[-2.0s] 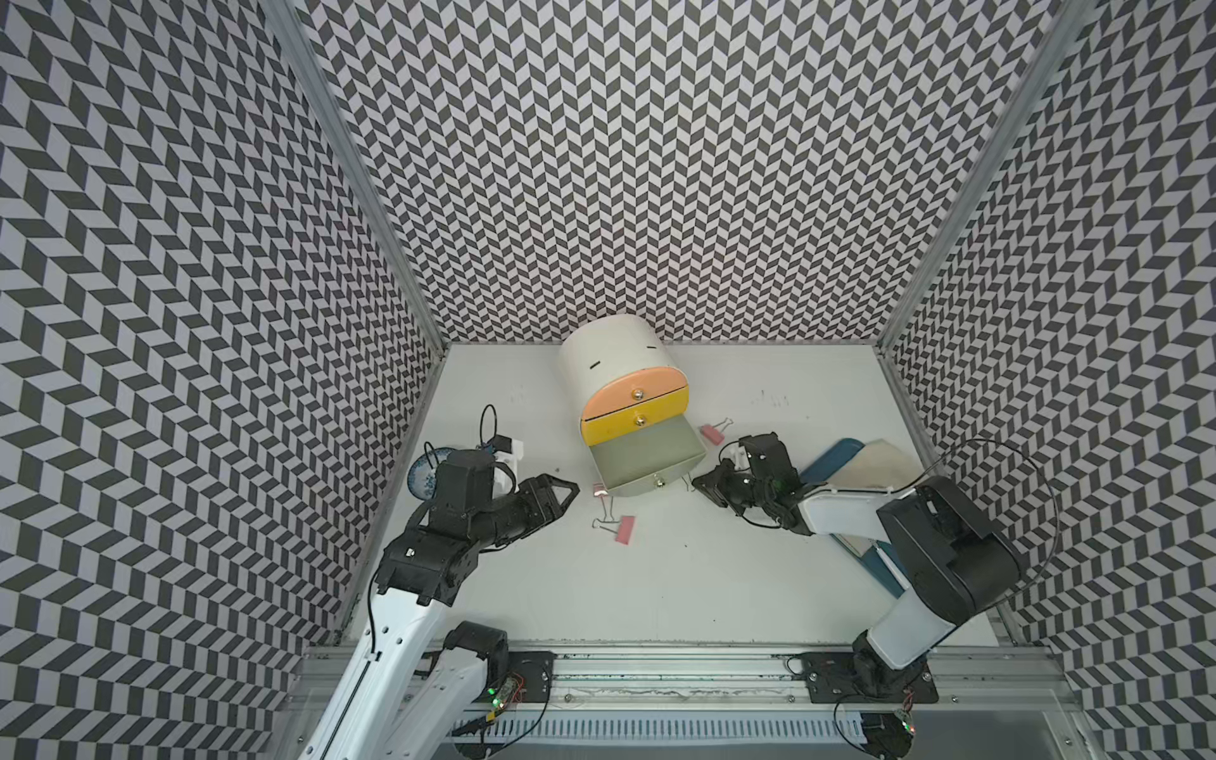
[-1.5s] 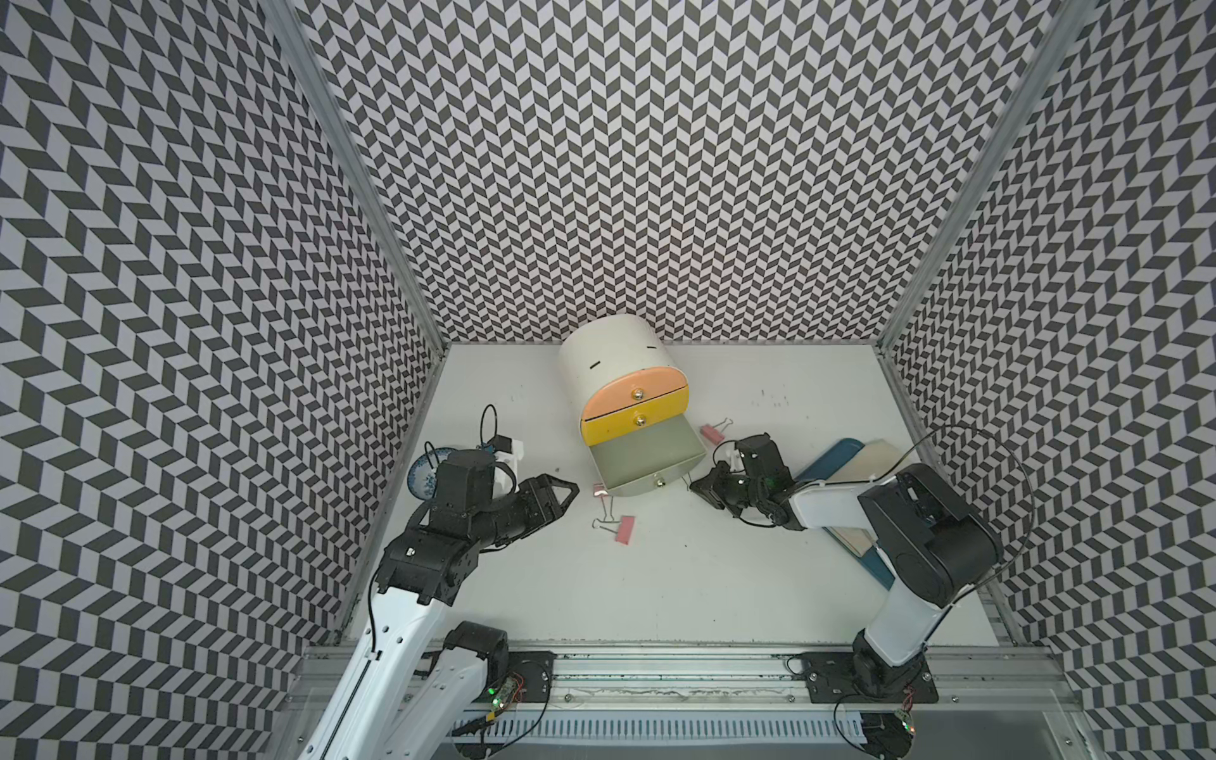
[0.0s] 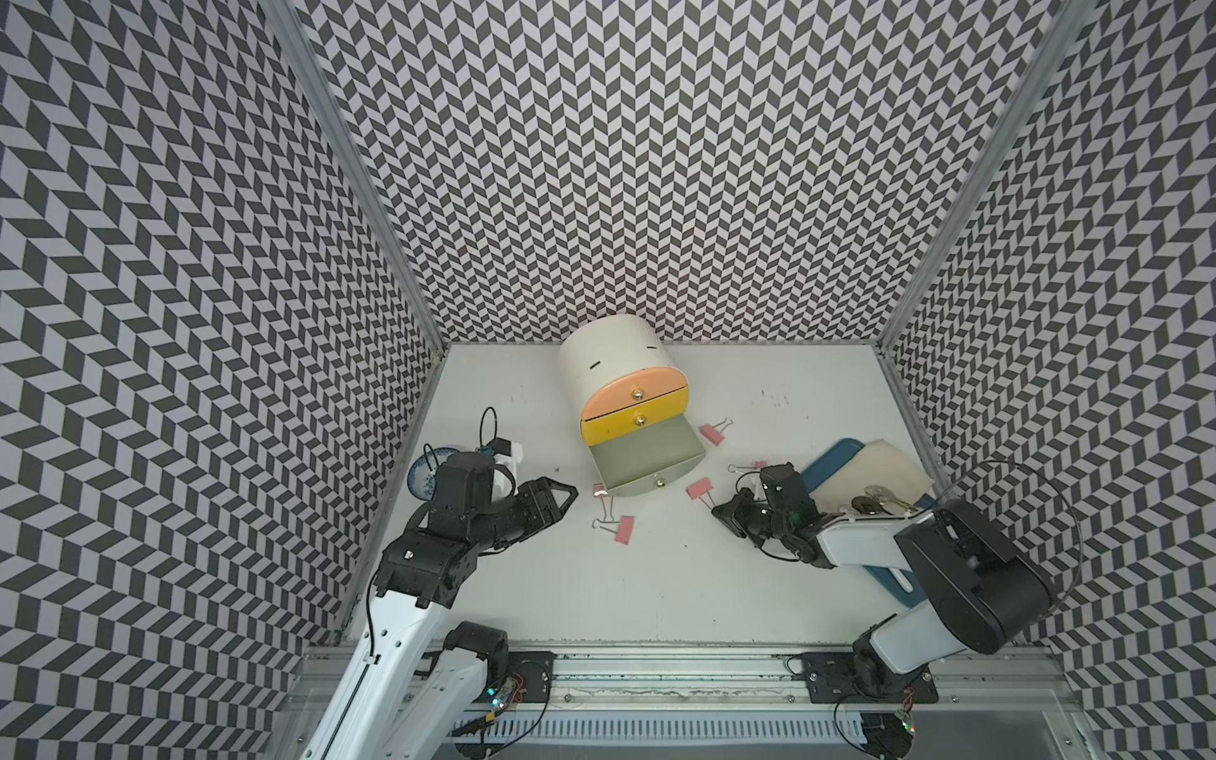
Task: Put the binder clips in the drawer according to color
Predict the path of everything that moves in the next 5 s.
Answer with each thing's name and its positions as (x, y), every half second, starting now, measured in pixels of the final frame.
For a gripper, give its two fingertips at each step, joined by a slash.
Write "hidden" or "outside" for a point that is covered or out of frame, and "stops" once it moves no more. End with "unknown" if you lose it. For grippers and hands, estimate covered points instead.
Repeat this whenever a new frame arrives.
pink binder clip: (703, 494) (722, 532) (722, 532) (721, 534) (716, 540) (713, 543) (714, 543) (714, 543) (712, 530) (710, 481) (699, 446)
robot's left gripper: (555, 504)/(576, 492) (555, 502)/(576, 490) (554, 491)/(575, 478) (554, 491)/(574, 479) (554, 491)/(575, 479) (558, 487)/(578, 475) (559, 486)/(579, 473) (560, 485)/(580, 472) (562, 479)/(582, 466) (585, 470)/(606, 459) (615, 480)/(636, 470)
robot's right gripper: (713, 513)/(714, 514) (737, 550)/(739, 551) (717, 512)/(740, 518) (716, 539)/(740, 544) (701, 555)/(725, 559) (706, 525)/(735, 525) (697, 529)/(728, 525) (697, 534)/(724, 528) (696, 518)/(721, 515) (700, 457)/(723, 461) (685, 422)/(704, 428)

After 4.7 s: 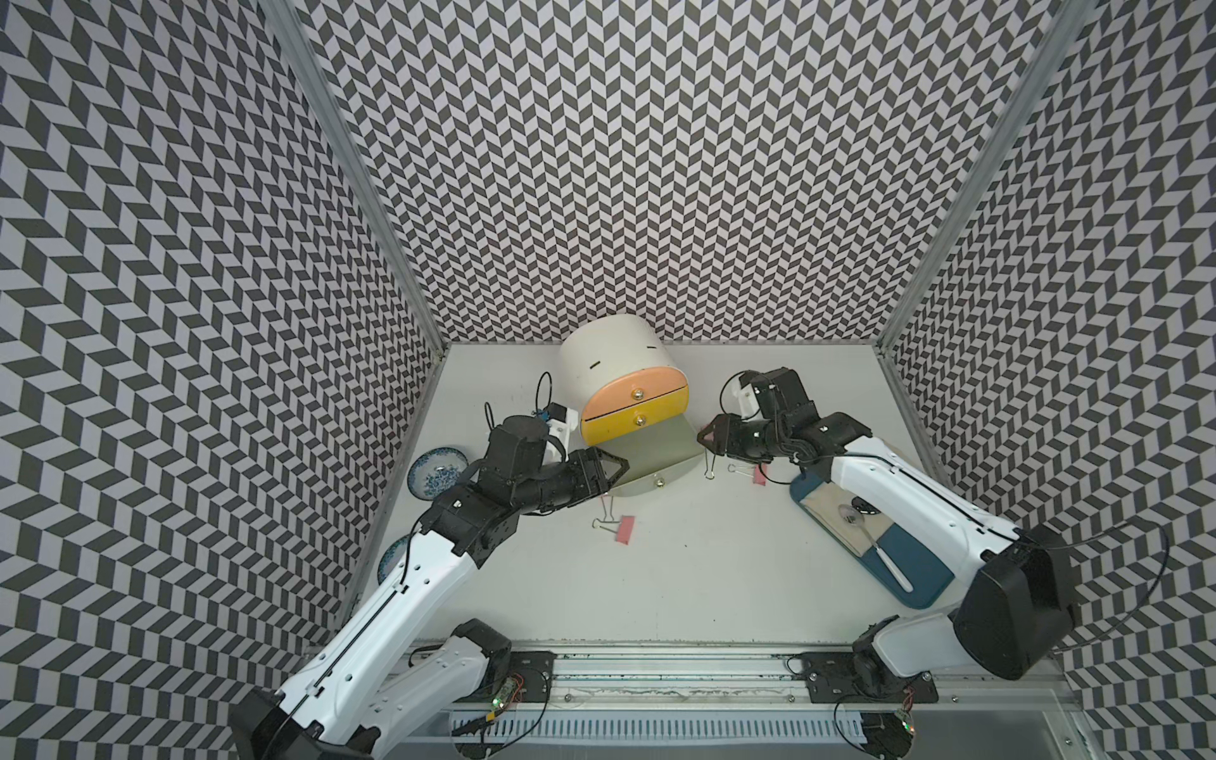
pink binder clip: (711, 456) (690, 436) (683, 437) (656, 457) (633, 461) stops
pink binder clip: (751, 471) (751, 471) (751, 471) (751, 471) (751, 471) (751, 471) (751, 471) (748, 478) (741, 487) (737, 492) hidden
robot's left gripper: (606, 474)/(627, 464) (616, 482)/(636, 471) (616, 480)/(636, 470) (610, 488)/(630, 478) (605, 491)/(626, 480) (601, 497)/(621, 486) stops
robot's right gripper: (699, 438)/(719, 444) (677, 418)/(695, 425) (672, 424)/(691, 431) (674, 425)/(697, 432) (687, 430)/(710, 436) (740, 440)/(764, 448) (745, 450)/(768, 457) (740, 456)/(762, 463) (733, 477)/(756, 482) (725, 495)/(754, 495) (726, 499)/(753, 498)

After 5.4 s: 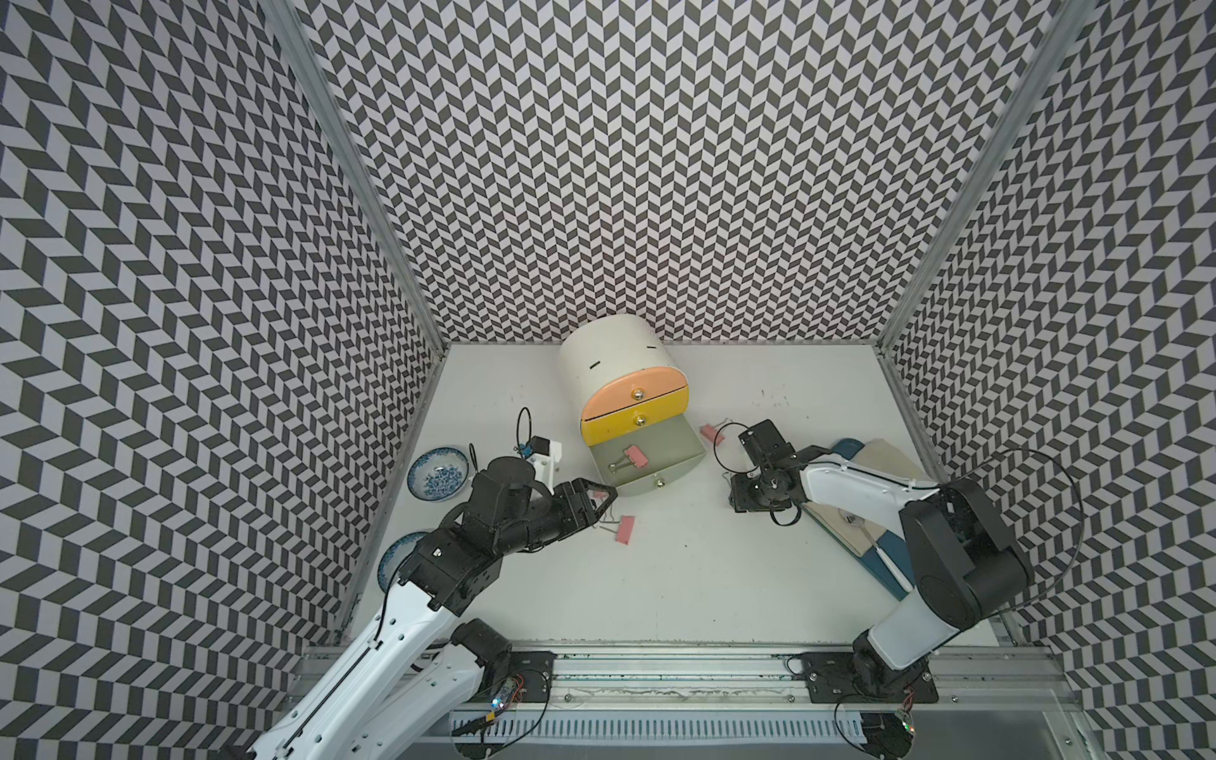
robot's left gripper: (596, 504)/(616, 493) (596, 505)/(616, 494) (593, 515)/(613, 504) (590, 529)/(610, 518) (589, 530)/(610, 518) (587, 531)/(607, 521) (604, 538)/(624, 533) (607, 536)/(629, 533) (596, 531)/(620, 525) (577, 508)/(600, 496) (565, 510)/(588, 497)
robot's right gripper: (732, 501)/(755, 501) (734, 477)/(757, 477) (699, 430)/(722, 429) (675, 446)/(697, 444) (673, 446)/(702, 444) (677, 437)/(704, 434) (705, 464)/(730, 462) (724, 475)/(749, 475) (692, 533)/(712, 530) (631, 556)/(646, 553) (611, 543)/(618, 542)

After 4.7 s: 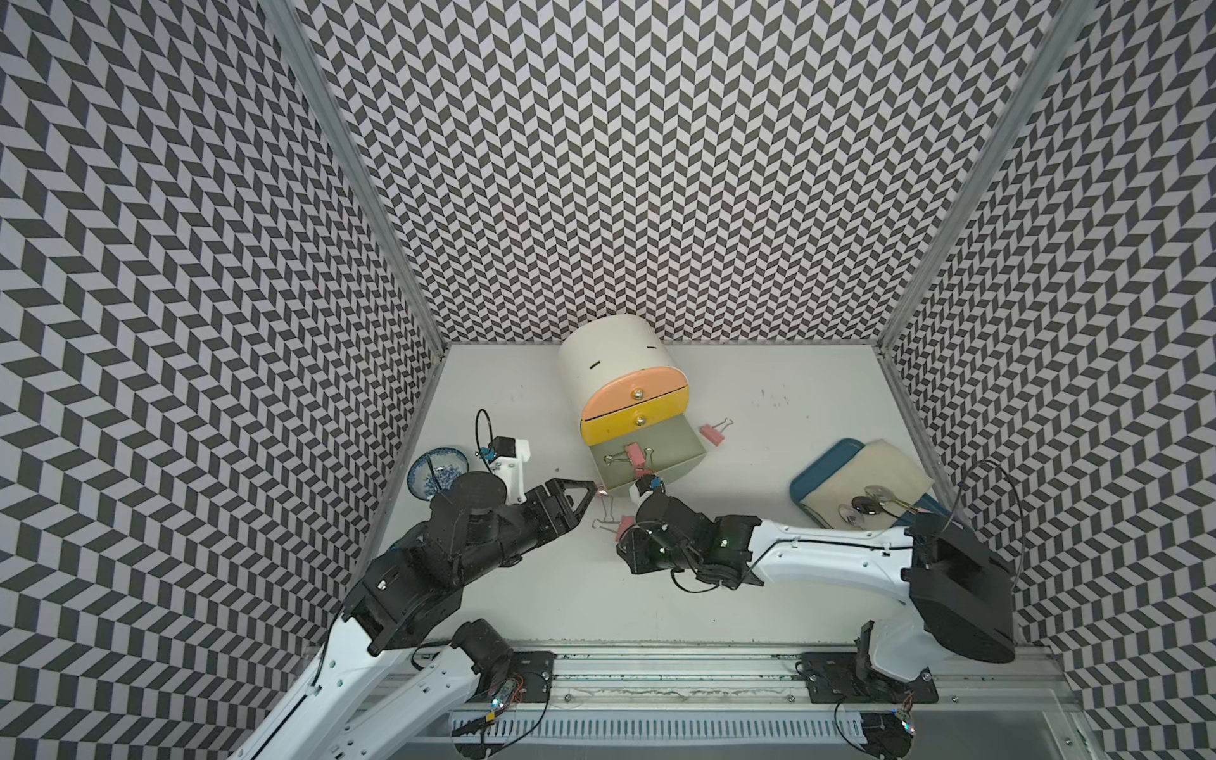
pink binder clip: (616, 528) (616, 528) (611, 533) (618, 535) (619, 536) (626, 540) (674, 560) (690, 566) stops
robot's left gripper: (573, 500)/(596, 487) (560, 517)/(583, 504) (558, 520)/(581, 507) (561, 518)/(584, 505) (563, 518)/(586, 505) (561, 518)/(584, 506) (568, 516)/(590, 503) (579, 510)/(601, 498) (597, 530)/(618, 517) stops
robot's right gripper: (617, 549)/(627, 548) (605, 537)/(611, 536) (623, 537)/(628, 536) (637, 540)/(641, 540) (621, 529)/(631, 528) (626, 535)/(634, 534) (670, 557)/(679, 557) (678, 541)/(702, 540) (698, 563)/(724, 559) (695, 567)/(716, 562) (694, 563)/(710, 559)

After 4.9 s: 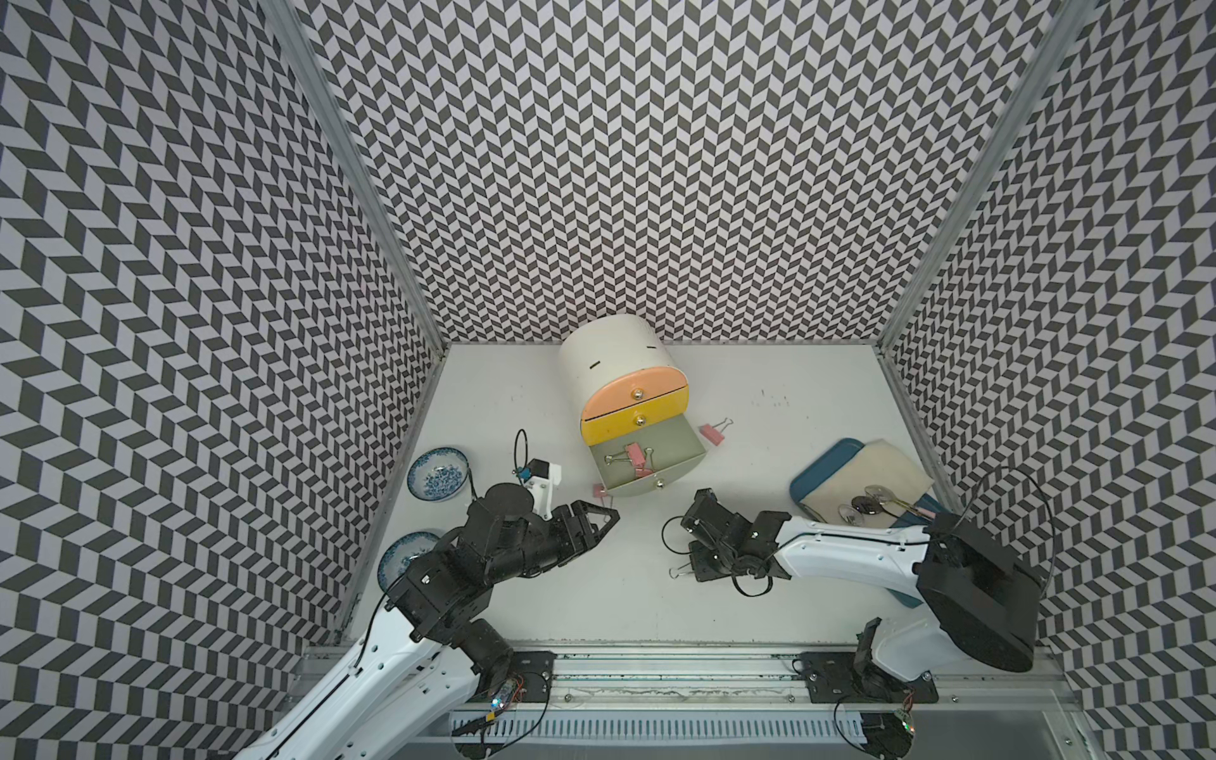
pink binder clip: (692, 566) (692, 568) (692, 569) (696, 544) (703, 501) (692, 445) (665, 450) (655, 459) stops
robot's left gripper: (599, 528)/(618, 516) (599, 528)/(619, 516) (600, 529)/(620, 516) (602, 526)/(621, 514) (608, 523)/(628, 510) (618, 494)/(637, 481) (604, 475)/(623, 462) (600, 473)/(618, 460) (593, 474)/(611, 460) (581, 484)/(600, 471) (576, 493)/(595, 479)
robot's right gripper: (694, 563)/(711, 559) (693, 564)/(710, 560) (695, 566)/(709, 562) (702, 567)/(714, 564) (711, 506)/(723, 506) (697, 432)/(708, 432) (675, 428)/(691, 427) (683, 418)/(703, 417) (725, 395)/(732, 396) (723, 426)/(724, 426) (716, 425)/(717, 425)

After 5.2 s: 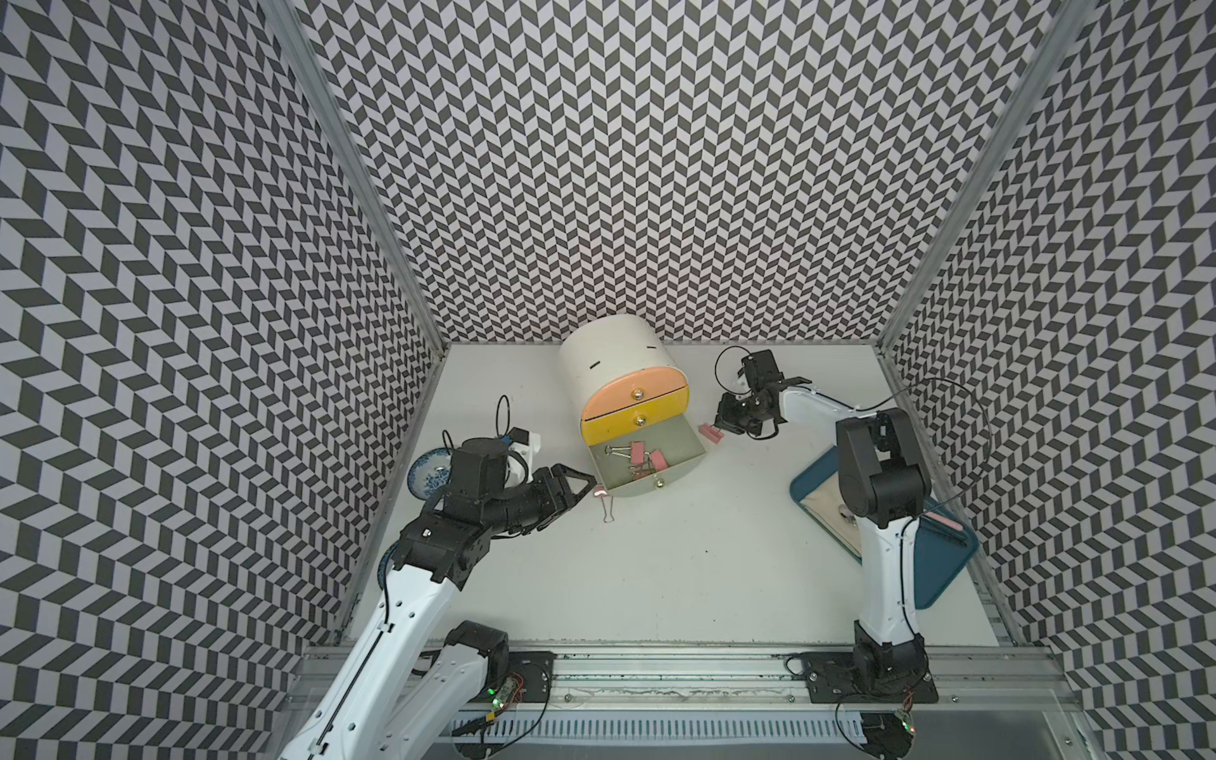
pink binder clip: (714, 429) (728, 457) (745, 502) (744, 511) (743, 513) (743, 513) hidden hidden hidden hidden hidden
robot's right gripper: (715, 423)/(717, 424) (729, 450)/(730, 451) (743, 504)/(745, 505) (747, 507)/(758, 509) (741, 519)/(770, 522) (733, 528)/(766, 534) (726, 520)/(761, 526) (728, 519)/(758, 524) (733, 512)/(758, 516) (723, 464)/(748, 469) (687, 438)/(712, 441)

